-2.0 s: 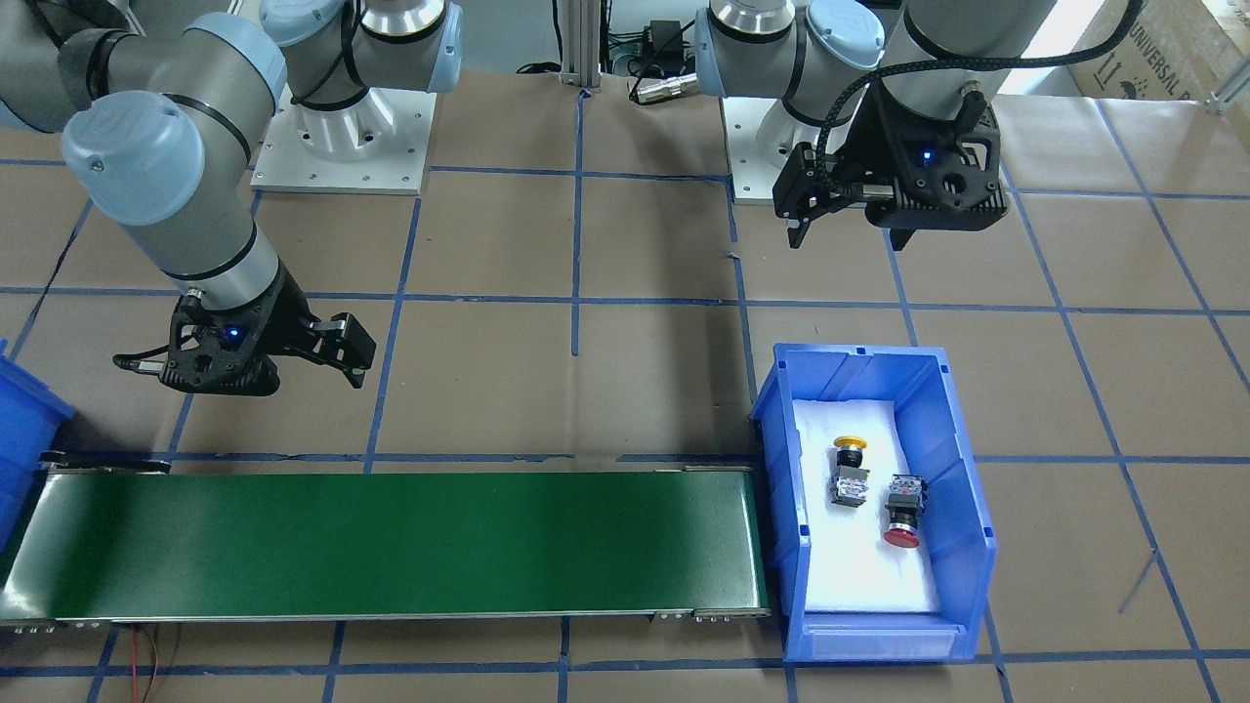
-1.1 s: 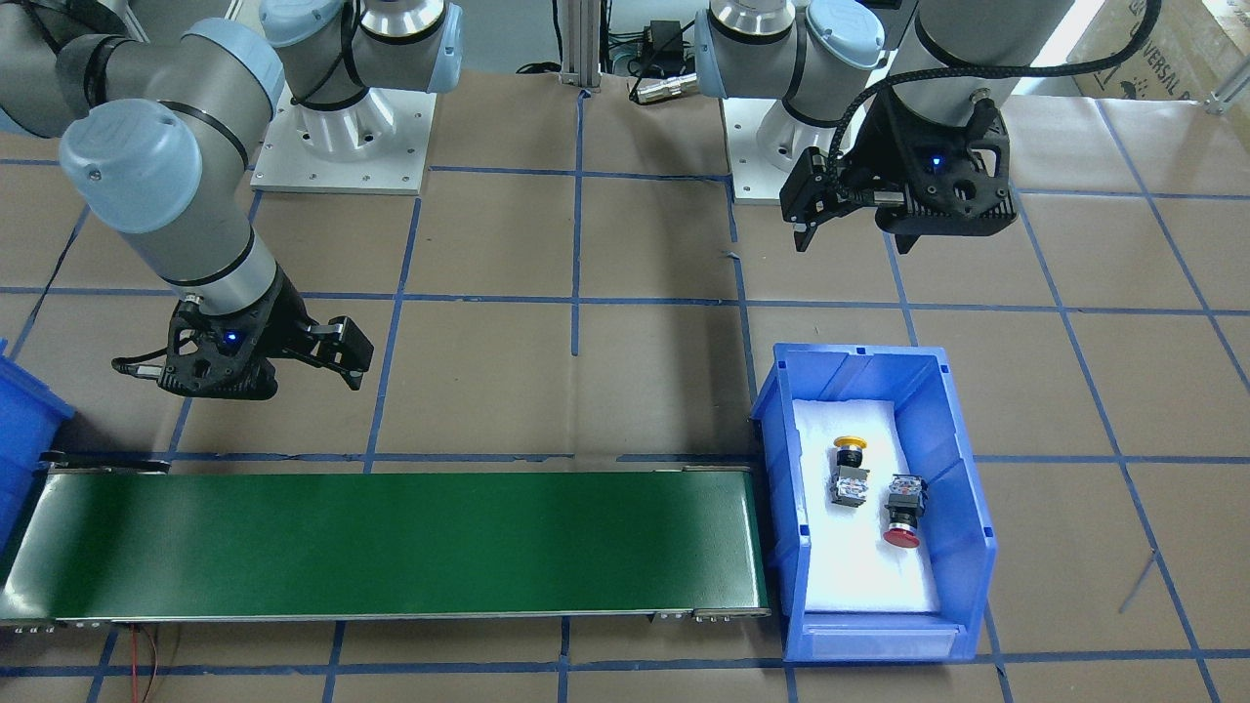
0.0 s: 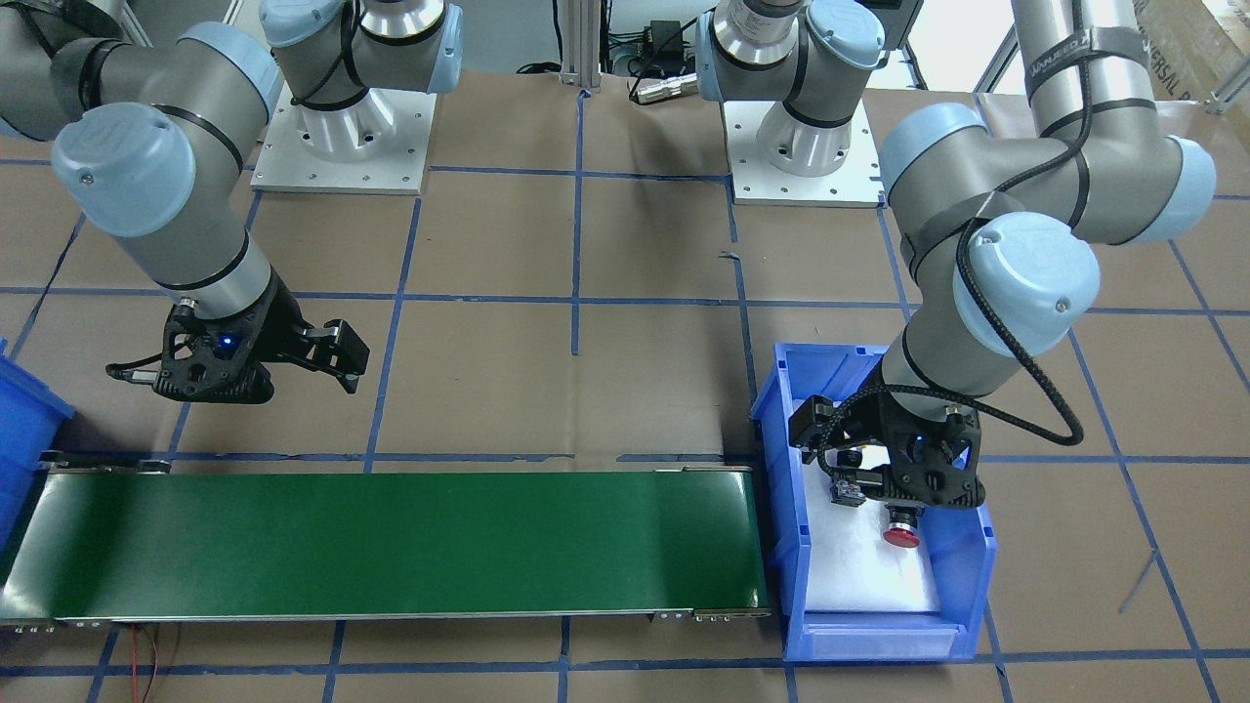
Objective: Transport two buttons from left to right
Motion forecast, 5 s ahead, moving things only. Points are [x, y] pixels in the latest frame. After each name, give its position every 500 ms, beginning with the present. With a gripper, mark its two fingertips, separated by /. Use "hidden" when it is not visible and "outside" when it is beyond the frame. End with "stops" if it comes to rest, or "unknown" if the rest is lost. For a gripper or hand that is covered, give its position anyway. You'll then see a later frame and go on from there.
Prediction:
yellow push button: [850, 473] [850, 473] [850, 473] [850, 473] [850, 473] [850, 473] [856, 471] [874, 465] [887, 460] [822, 486] [758, 511]
robot's left gripper: [897, 449]/[811, 442] [901, 488]/[820, 478] [912, 479]/[836, 469] [897, 465]/[825, 457] [880, 456]/[815, 449] [863, 455]/[824, 451] [859, 456]/[833, 453] [871, 455]/[845, 452] [898, 447]/[869, 444] [839, 433]/[808, 431] [743, 463]/[713, 462]
robot's right gripper: [351, 387]/[270, 384] [354, 386]/[274, 383] [354, 386]/[274, 383] [355, 385]/[275, 383] [355, 386]/[275, 384] [355, 392]/[276, 389] [354, 392]/[275, 390] [355, 392]/[276, 389] [354, 392]/[274, 390] [314, 399]/[233, 393] [297, 398]/[216, 390]

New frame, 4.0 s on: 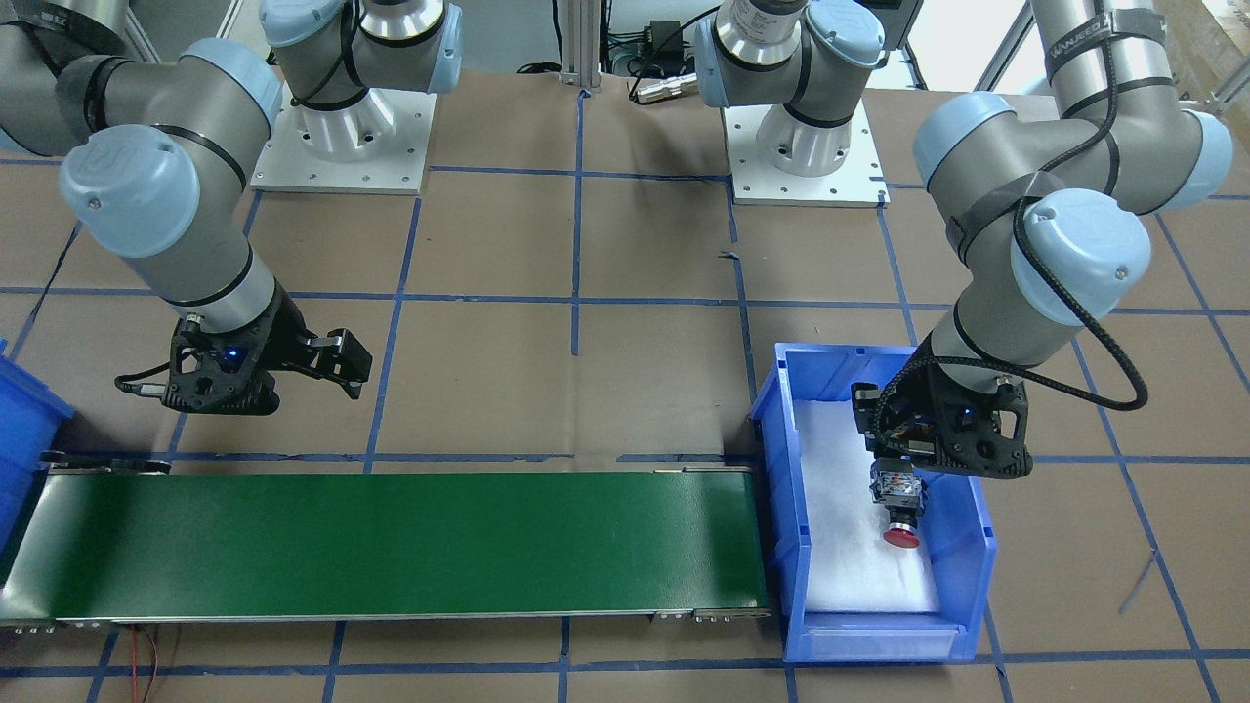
yellow push button: [891, 459] [826, 484] [762, 509] [697, 534] [680, 537] [669, 537] [658, 537] [646, 537] [632, 537] [619, 537] [606, 538]
robot's left gripper: [896, 447]/[868, 444] [844, 434]/[814, 432] [748, 460]/[719, 459] [702, 502]/[673, 502] [694, 521]/[666, 521] [709, 508]/[643, 509] [747, 446]/[661, 441] [862, 407]/[771, 398] [913, 463]/[825, 438] [910, 523]/[827, 488] [903, 534]/[824, 496]
robot's right gripper: [354, 392]/[275, 390] [317, 399]/[236, 393] [297, 398]/[216, 390] [273, 382]/[189, 365] [306, 364]/[221, 339] [319, 352]/[229, 327] [317, 349]/[225, 323] [339, 357]/[251, 335] [348, 360]/[262, 340] [343, 366]/[255, 347] [339, 371]/[251, 351]

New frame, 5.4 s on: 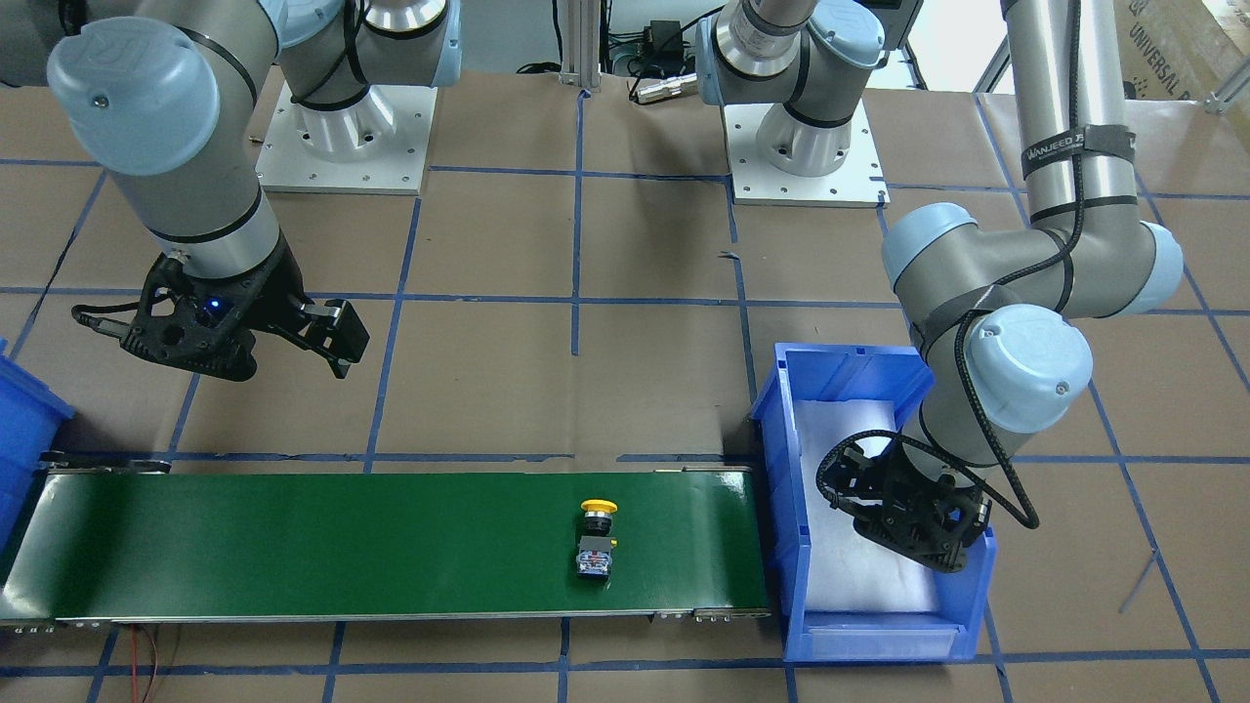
yellow push button: [596, 539] [582, 539] [571, 539] [560, 539] [544, 539] [527, 539] [511, 539] [499, 539] [485, 539] [472, 540] [458, 541]
red push button: hidden hidden hidden hidden hidden hidden [900, 506] [902, 501] [882, 478] [850, 444] [817, 411]
robot's left gripper: [916, 538]/[837, 502] [914, 544]/[837, 511] [911, 546]/[836, 514] [923, 548]/[848, 517] [921, 548]/[850, 519] [909, 541]/[850, 517] [905, 535]/[868, 520] [905, 530]/[872, 519] [902, 514]/[868, 506] [882, 484]/[847, 479] [837, 445]/[800, 443]
robot's right gripper: [341, 371]/[254, 351] [343, 370]/[256, 350] [343, 370]/[256, 350] [346, 374]/[260, 354] [361, 446]/[271, 430] [369, 477]/[275, 463] [398, 521]/[303, 510] [435, 539]/[346, 531] [449, 534]/[365, 526] stops

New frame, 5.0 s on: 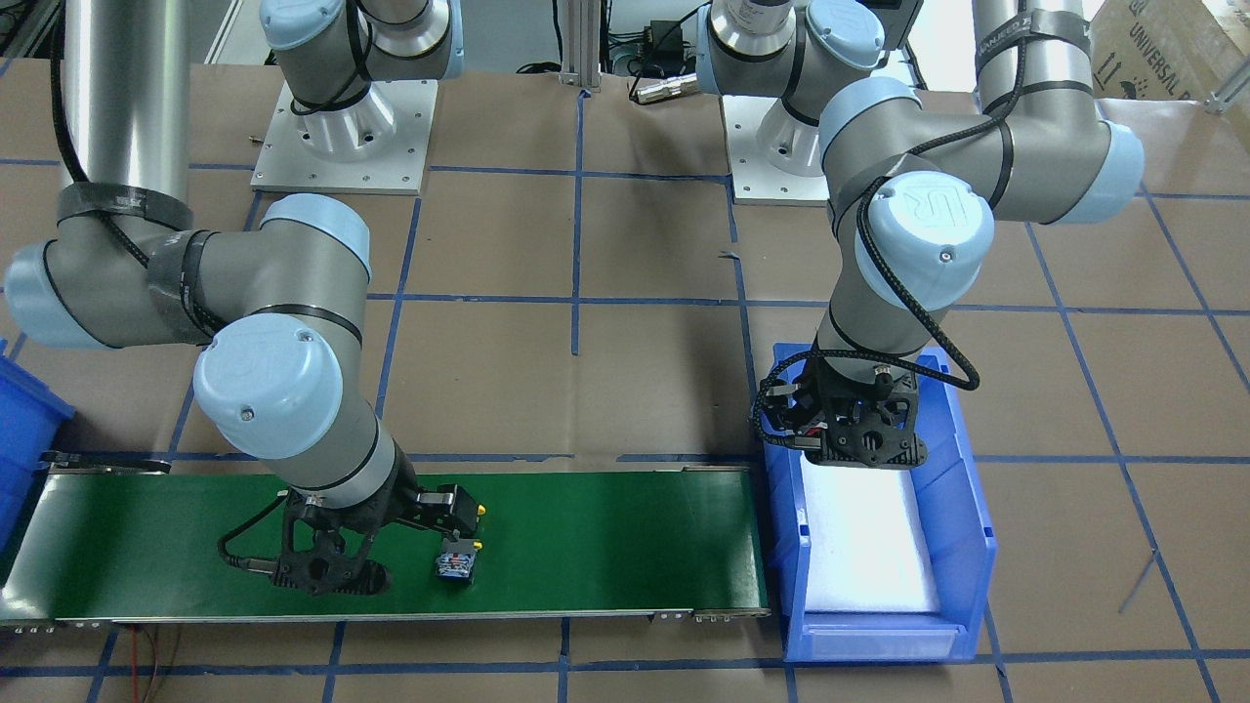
yellow push button: [459, 541] [448, 541] [435, 541] [420, 541] [404, 540] [337, 523] hidden hidden hidden hidden hidden
red push button: [820, 412] [778, 402] [743, 411] [727, 467] [711, 522] [707, 525] [702, 527] [696, 529] [684, 530] [668, 531] [654, 531]
robot's left gripper: [840, 448]/[803, 446] [798, 423]/[760, 423] [740, 432]/[704, 433] [729, 498]/[692, 499] [722, 536]/[686, 537] [721, 547]/[686, 547] [729, 538]/[676, 542] [769, 488]/[681, 487] [873, 337]/[783, 334] [902, 243]/[811, 240] [879, 247]/[785, 241]
robot's right gripper: [452, 530]/[368, 522] [453, 530]/[370, 522] [458, 533]/[375, 526] [462, 540]/[383, 533] [449, 545]/[388, 540] [372, 527]/[333, 523] [153, 449]/[110, 446] outside outside outside outside

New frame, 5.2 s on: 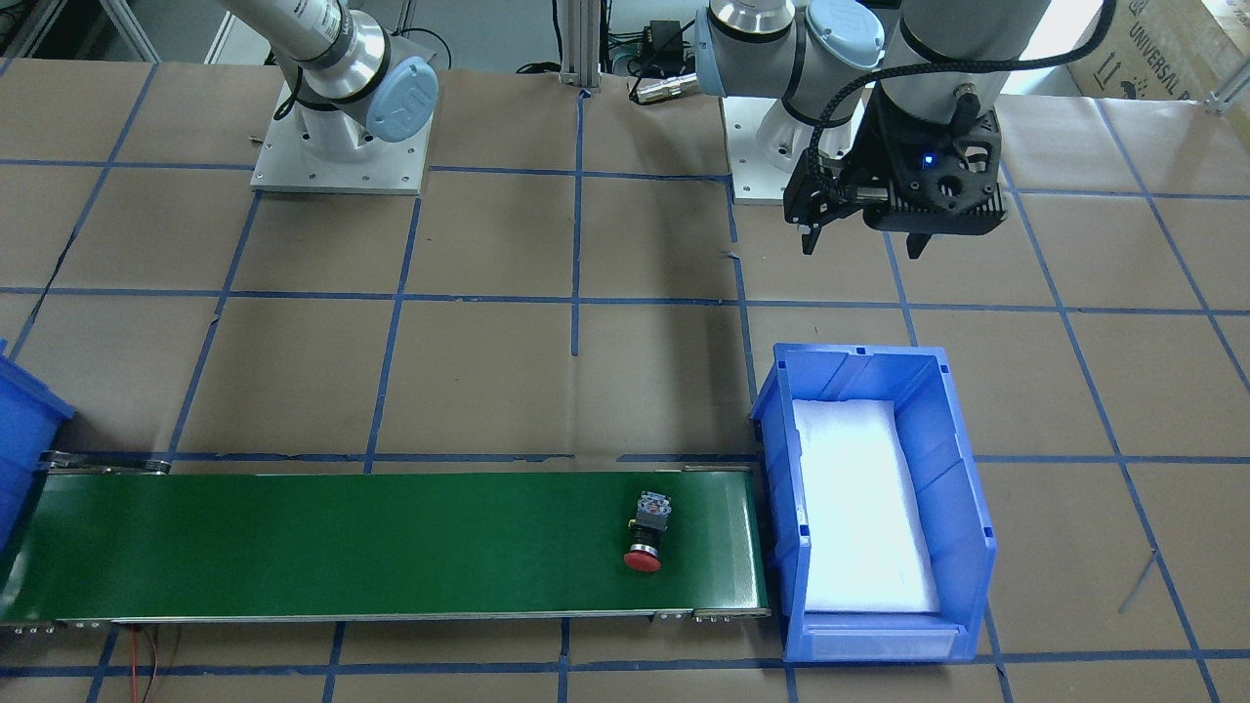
red push button: [646, 531] [638, 531] [623, 531] [610, 531] [597, 531] [583, 532] [570, 533] [556, 533] [543, 533] [530, 533] [518, 533]
robot's left gripper: [901, 250]/[805, 246] [922, 252]/[827, 250] [924, 254]/[830, 252] [923, 259]/[828, 256] [924, 260]/[829, 257] [926, 260]/[831, 257] [917, 258]/[822, 255] stops
robot's right gripper: outside outside [180, 465]/[74, 476] [250, 414]/[143, 429] [280, 392]/[178, 398] [287, 391]/[186, 396] [289, 391]/[189, 396] stops

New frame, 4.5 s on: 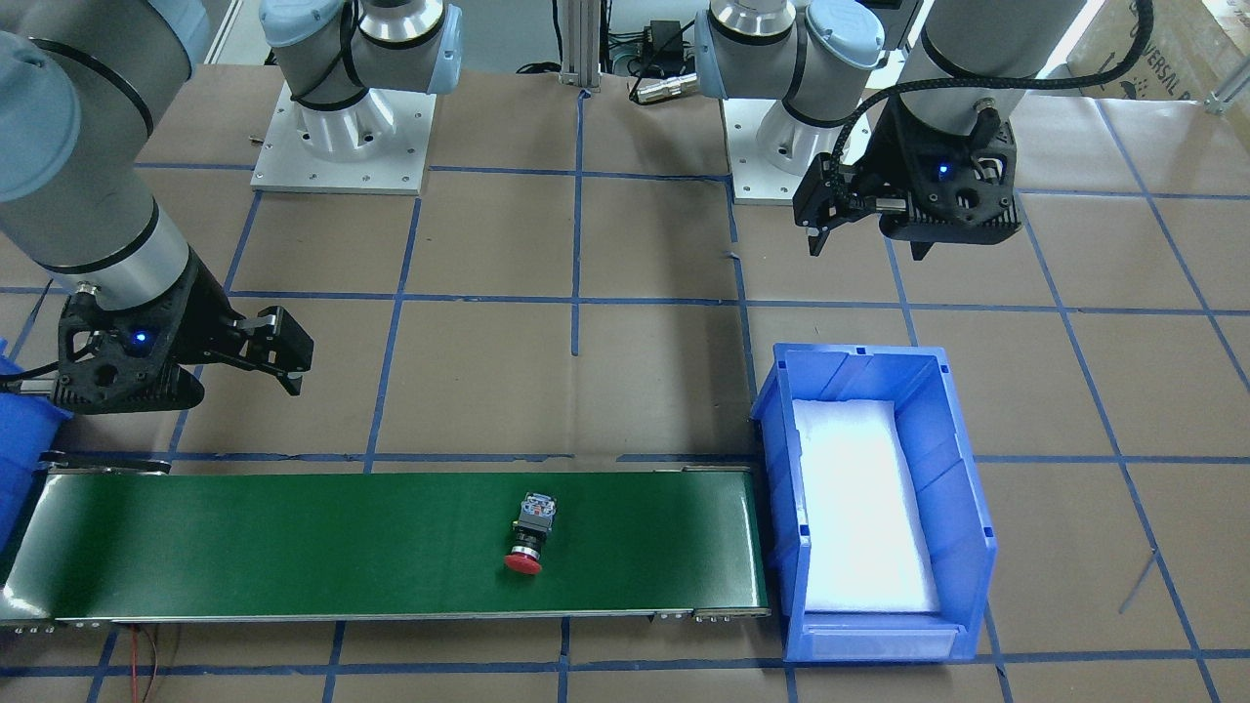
red push button: [529, 533] [517, 533] [504, 533] [490, 533] [478, 535] [466, 535] [455, 535] [406, 526] [317, 508] [246, 494] hidden
robot's right gripper: [294, 387]/[196, 393] [295, 393]/[195, 399] [381, 450]/[279, 460] [450, 498]/[359, 496] [473, 517]/[389, 498] [483, 533]/[407, 509] [482, 536]/[410, 510] [472, 528]/[425, 508] [435, 519]/[401, 505] [222, 466]/[180, 455] outside

